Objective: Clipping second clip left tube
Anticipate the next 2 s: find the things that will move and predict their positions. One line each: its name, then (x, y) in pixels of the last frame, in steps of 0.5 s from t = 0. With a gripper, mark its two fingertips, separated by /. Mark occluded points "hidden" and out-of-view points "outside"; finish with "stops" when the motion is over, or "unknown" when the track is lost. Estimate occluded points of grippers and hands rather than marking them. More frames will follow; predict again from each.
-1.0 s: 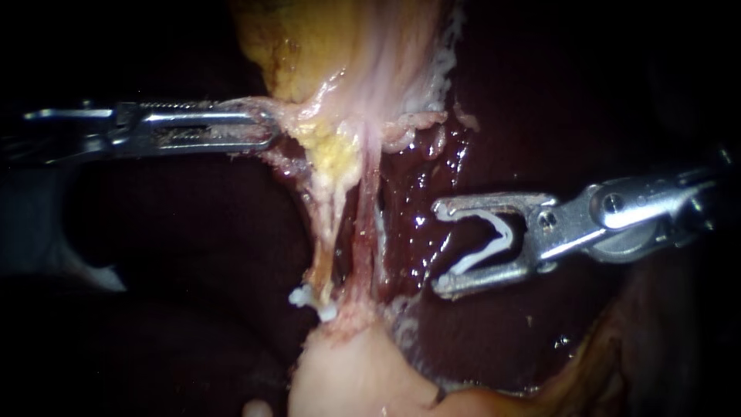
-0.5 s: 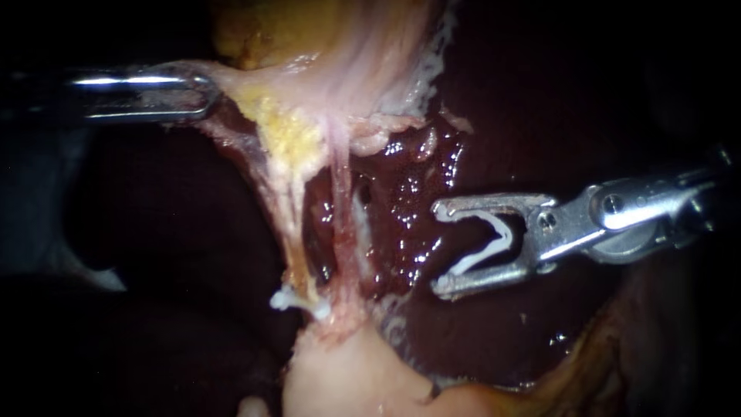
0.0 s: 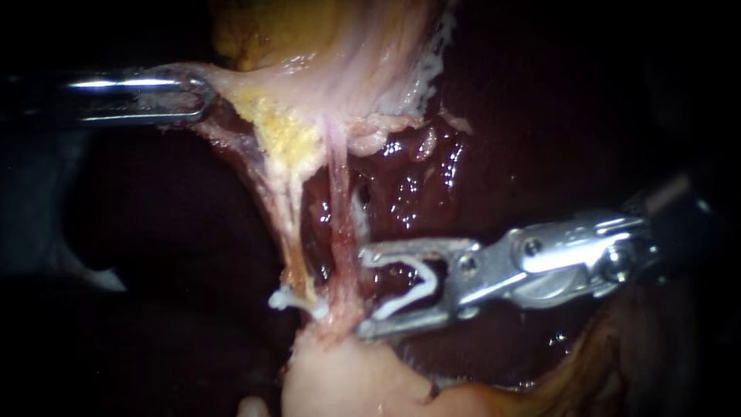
white plastic clip: (403, 286) (351, 278) (323, 278) (298, 308) (274, 338)
gallbladder with attached tubes: (322, 107) (322, 108) (320, 110) (317, 115) (314, 120)
closed white plastic clip: (299, 302) (297, 303) (292, 308) (282, 324) (272, 341)
right gripper: (361, 255)/(358, 331) (315, 252)/(311, 322) (291, 250)/(283, 321) (261, 284)/(258, 350) (232, 318)/(232, 380)

